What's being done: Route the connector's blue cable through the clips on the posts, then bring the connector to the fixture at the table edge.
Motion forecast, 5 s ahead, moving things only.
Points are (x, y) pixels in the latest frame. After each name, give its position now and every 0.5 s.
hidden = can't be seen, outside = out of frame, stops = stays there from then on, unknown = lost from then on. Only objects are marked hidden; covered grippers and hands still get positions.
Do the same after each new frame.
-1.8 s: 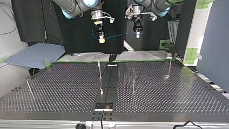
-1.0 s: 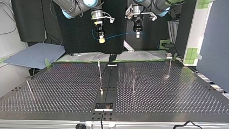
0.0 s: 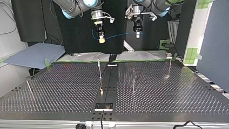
blue cable with connector: (118, 35) (118, 35) (118, 35) (118, 35) (118, 35) (118, 35) (118, 35) (116, 34) (117, 37) (116, 42) (113, 50)
robot's left gripper: (138, 37) (138, 37) (138, 37) (138, 37) (138, 37) (138, 36) (138, 35) (138, 31) (139, 32) (137, 40) (137, 48)
robot's right gripper: (102, 41) (102, 41) (102, 41) (102, 41) (102, 41) (102, 41) (102, 41) (99, 40) (100, 41) (101, 48) (96, 57)

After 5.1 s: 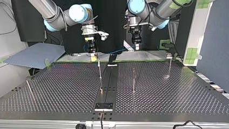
blue cable with connector: (113, 52) (114, 57) (117, 62) (118, 65) (118, 66) (116, 68) (115, 71) (114, 72) (113, 73) stops
robot's left gripper: (137, 50) (142, 59) (148, 67) (148, 74) (148, 75) (147, 77) (148, 81) (148, 81) (147, 82) (148, 79) (146, 74)
robot's right gripper: (94, 59) (92, 62) (95, 66) (96, 68) (95, 69) (92, 70) (89, 72) (86, 75) stops

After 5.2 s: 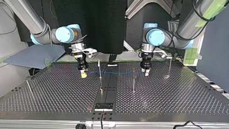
robot's left gripper: (145, 73) (142, 70) (142, 68) (141, 68) (140, 68) (138, 68) (136, 67) (135, 67) (135, 64) (131, 64) (122, 62)

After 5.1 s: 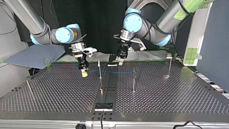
blue cable with connector: (112, 72) (112, 72) (112, 72) (112, 72) (112, 72) (112, 72) (112, 72) (112, 72) (111, 70) (111, 66) (112, 62)
robot's left gripper: (120, 62) (115, 68) (120, 69) (123, 72) (124, 75) (124, 76) (124, 76) (125, 77) (122, 74) (121, 67) (119, 63)
robot's right gripper: (86, 74) (86, 74) (86, 73) (87, 73) (86, 73) (87, 73) (87, 73) (87, 73) (86, 73) (86, 68) (87, 64)

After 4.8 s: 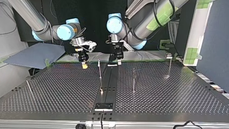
blue cable with connector: (112, 62) (112, 60) (113, 58) (113, 55) (112, 55) (111, 55) (109, 56) (107, 56) (106, 62) stops
robot's left gripper: (119, 64) (118, 63) (117, 60) (116, 57) (116, 55) (116, 55) (113, 55) (112, 56) (112, 57) (111, 58) (110, 54)
robot's right gripper: (86, 65) (87, 61) (88, 56) (87, 54) (84, 54) (81, 56) (79, 57) (74, 58) stops

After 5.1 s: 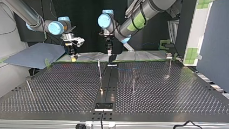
blue cable with connector: (107, 63) (107, 62) (108, 62) (109, 62) (109, 63) (108, 60) (108, 58) (107, 58) (106, 59) (105, 61) (105, 63)
robot's left gripper: (110, 54) (106, 56) (104, 59) (105, 62) (107, 66) (112, 63) (109, 59) (108, 59) (107, 61) (107, 63) (107, 65)
robot's right gripper: (75, 59) (78, 59) (81, 58) (83, 57) (84, 57) (80, 57) (79, 58) (77, 59) (75, 59) (74, 60) (73, 61)

